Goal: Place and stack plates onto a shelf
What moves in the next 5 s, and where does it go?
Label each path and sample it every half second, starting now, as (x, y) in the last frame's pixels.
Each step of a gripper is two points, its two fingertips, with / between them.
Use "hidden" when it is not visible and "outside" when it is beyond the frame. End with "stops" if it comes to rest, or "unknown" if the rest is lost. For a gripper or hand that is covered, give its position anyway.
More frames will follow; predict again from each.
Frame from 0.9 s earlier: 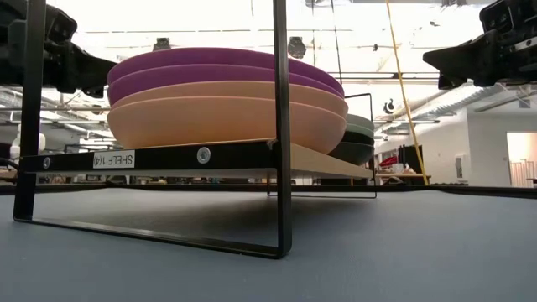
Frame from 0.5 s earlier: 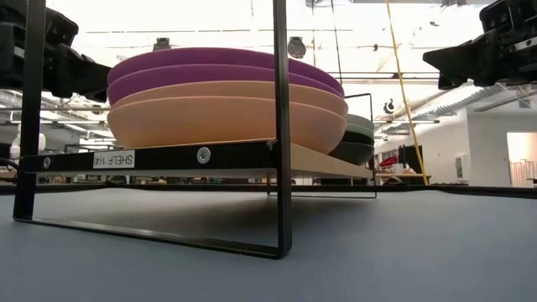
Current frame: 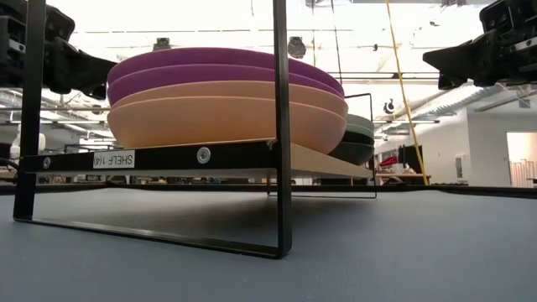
robot's right gripper: (420, 60)/(420, 60) (420, 60)/(420, 60) (420, 60)/(420, 60) (421, 71)/(421, 71) (422, 78)/(422, 78) (420, 62)/(420, 62) stops

